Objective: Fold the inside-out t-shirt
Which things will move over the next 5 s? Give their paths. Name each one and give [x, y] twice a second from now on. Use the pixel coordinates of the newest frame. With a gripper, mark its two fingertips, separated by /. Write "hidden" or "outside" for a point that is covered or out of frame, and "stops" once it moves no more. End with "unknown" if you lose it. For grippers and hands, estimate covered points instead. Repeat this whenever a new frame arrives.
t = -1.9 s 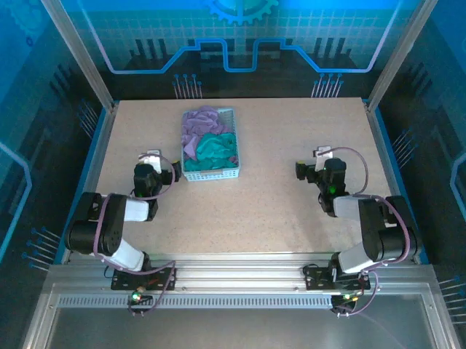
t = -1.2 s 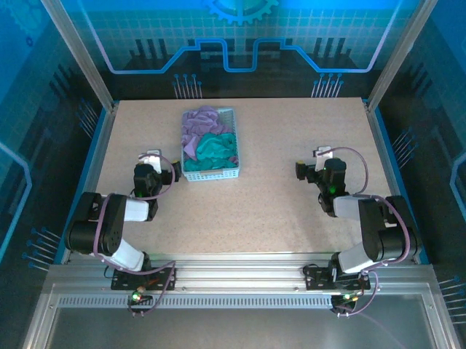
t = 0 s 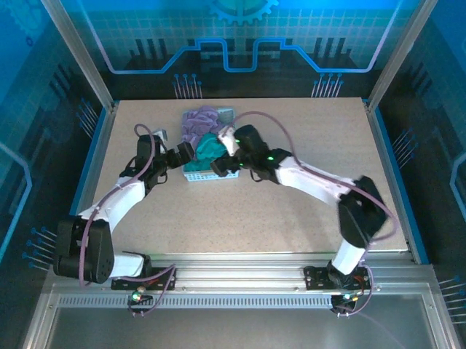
teal t-shirt: [213, 153] [212, 153] [216, 142] [271, 125] [289, 150] [289, 162] stops
light blue plastic basket: [210, 144] [210, 144] [210, 144] [210, 144] [203, 144] [185, 143] [180, 142] [165, 139] [140, 134] [116, 129] [111, 128]
purple garment: [208, 138] [208, 138] [207, 138] [208, 139] [202, 140] [185, 138] [180, 137] [165, 134] [141, 129] [116, 123] [111, 122]
robot's left gripper: [168, 157]/[189, 149] [163, 163]/[184, 154] [163, 168]/[184, 159] [172, 167]/[190, 159] [178, 161]/[186, 159] [139, 144]/[154, 142] [193, 151]/[206, 152] [184, 140]/[186, 141] [148, 130]/[151, 131] [133, 126]/[139, 128] [136, 121]/[149, 124]
robot's right gripper: [215, 162]/[233, 147] [209, 155]/[214, 151] [224, 126]/[224, 126] [283, 88]/[283, 88] [299, 121]/[302, 120] [299, 126]/[307, 125] [284, 136]/[293, 134] [282, 137]/[292, 135] [282, 142]/[291, 140] [279, 146]/[289, 144] [278, 151]/[289, 149]

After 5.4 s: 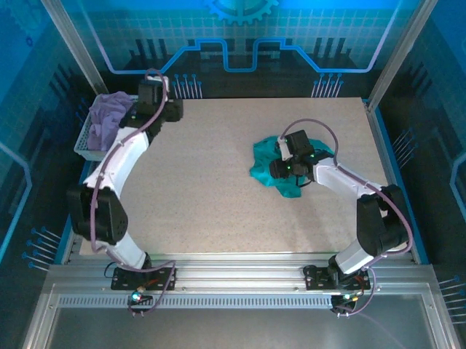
teal t-shirt: [287, 163] [289, 167] [290, 170] [276, 151] [241, 111] [250, 139] [258, 161] [253, 167] [250, 154] [248, 139] [246, 126]
robot's left gripper: [155, 105]/[175, 105] [226, 167]/[240, 167] [253, 158]/[264, 159] [268, 155]/[269, 155] [208, 62]/[208, 62] [224, 116]/[224, 116] [212, 151]/[225, 151] [195, 172]/[212, 171] [205, 196]/[221, 196] [220, 189]/[221, 189] [183, 97]/[184, 97]
robot's right gripper: [274, 169]/[284, 167] [284, 152]/[284, 152] [290, 153]/[290, 153] [290, 145]/[291, 145] [315, 77]/[315, 77] [287, 98]/[287, 98] [253, 130]/[253, 130] [242, 163]/[252, 160] [280, 187]/[294, 186] [287, 180]/[287, 180] [314, 91]/[314, 91]

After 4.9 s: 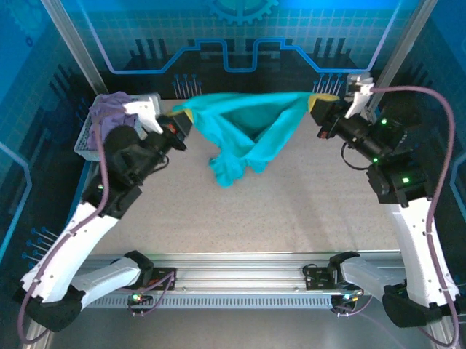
teal t-shirt: [247, 127] [244, 123] [241, 118] [239, 140] [231, 111] [231, 106] [240, 148] [241, 157] stops
robot's left gripper: [189, 110]/[190, 110] [179, 92]/[180, 92] [179, 88]/[180, 88] [170, 93]/[171, 93] [176, 60]/[177, 60] [186, 117]/[187, 117] [206, 188]/[217, 189] [248, 186]/[263, 199] [260, 185]/[260, 185] [254, 169]/[255, 169] [252, 164]/[252, 164]
robot's right gripper: [311, 97]/[311, 97] [308, 89]/[308, 89] [309, 84]/[309, 84] [333, 91]/[333, 91] [300, 63]/[300, 63] [305, 106]/[305, 106] [298, 172]/[298, 172] [298, 163]/[298, 163] [301, 160]/[304, 160] [265, 199]/[276, 192] [244, 199]/[252, 191]

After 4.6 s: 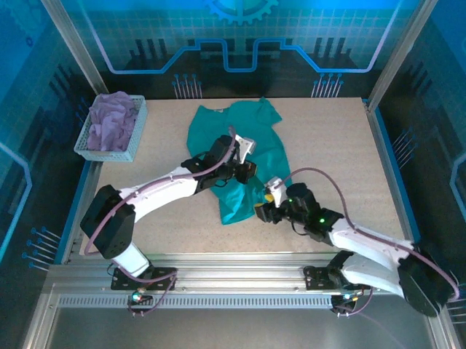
teal t-shirt: [240, 156] [241, 156] [242, 166] [244, 168] [243, 164] [241, 161] [239, 159] [237, 157] [236, 153] [237, 159] [239, 167]
robot's left gripper: [254, 168]/[255, 168] [252, 162]/[252, 162] [253, 160]/[253, 160] [256, 149]/[256, 149] [261, 126]/[261, 126] [237, 109]/[237, 109] [194, 112]/[194, 112] [179, 124]/[179, 124] [190, 154]/[190, 154] [185, 172]/[191, 170] [213, 157]/[227, 156]
robot's right gripper: [256, 205]/[266, 197] [243, 196]/[251, 189] [242, 177]/[252, 170] [236, 172]/[249, 163] [235, 175]/[253, 161] [246, 175]/[246, 175] [242, 154]/[242, 154] [246, 145]/[246, 145] [240, 119]/[240, 119] [247, 131]/[247, 131] [246, 137]/[246, 137]

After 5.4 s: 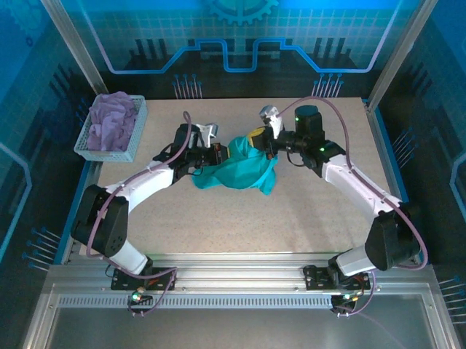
teal t-shirt: [239, 167] [239, 170] [245, 176] [253, 173] [250, 177] [245, 183] [240, 188] stops
robot's left gripper: [228, 152]/[229, 152] [203, 162]/[203, 162] [206, 171]/[218, 170] [231, 162]/[231, 162] [202, 139]/[202, 139] [199, 148]/[199, 148] [189, 162]/[203, 159] [202, 158]/[214, 156] [205, 141]/[205, 141] [199, 140]/[211, 139] [209, 158]/[217, 157]
robot's right gripper: [249, 137]/[249, 137] [262, 130]/[262, 130] [260, 150]/[260, 150] [265, 143]/[265, 143] [278, 141]/[278, 141] [249, 190]/[249, 190] [243, 212]/[243, 212] [244, 211]/[244, 211] [256, 186]/[256, 186] [257, 181]/[257, 181] [258, 184]/[258, 184]

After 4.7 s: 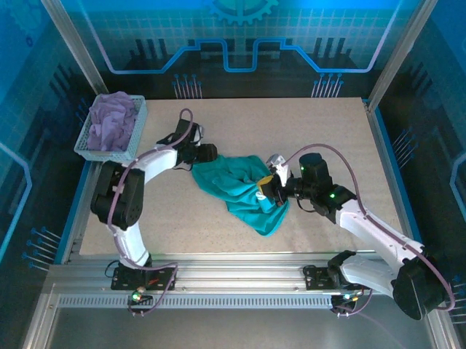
teal t-shirt: [242, 188] [242, 188] [242, 188] [242, 188] [242, 188] [242, 188] [244, 189] [245, 188] [247, 181] [246, 164] [241, 177]
robot's left gripper: [200, 157]/[214, 154] [214, 157]/[214, 157] [207, 147]/[211, 147] [204, 162]/[214, 161] [207, 152]/[207, 152] [200, 160]/[211, 158] [201, 173]/[215, 171] [217, 183]/[222, 182] [219, 167]/[219, 167] [223, 142]/[223, 142] [222, 145]/[222, 145]
robot's right gripper: [258, 184]/[258, 184] [258, 184]/[258, 184] [262, 180]/[262, 180] [262, 179]/[262, 179] [264, 178]/[264, 178] [262, 186]/[262, 186] [252, 206]/[258, 199] [241, 182]/[243, 181] [249, 131]/[249, 131] [235, 108]/[244, 104] [243, 186]/[253, 178]

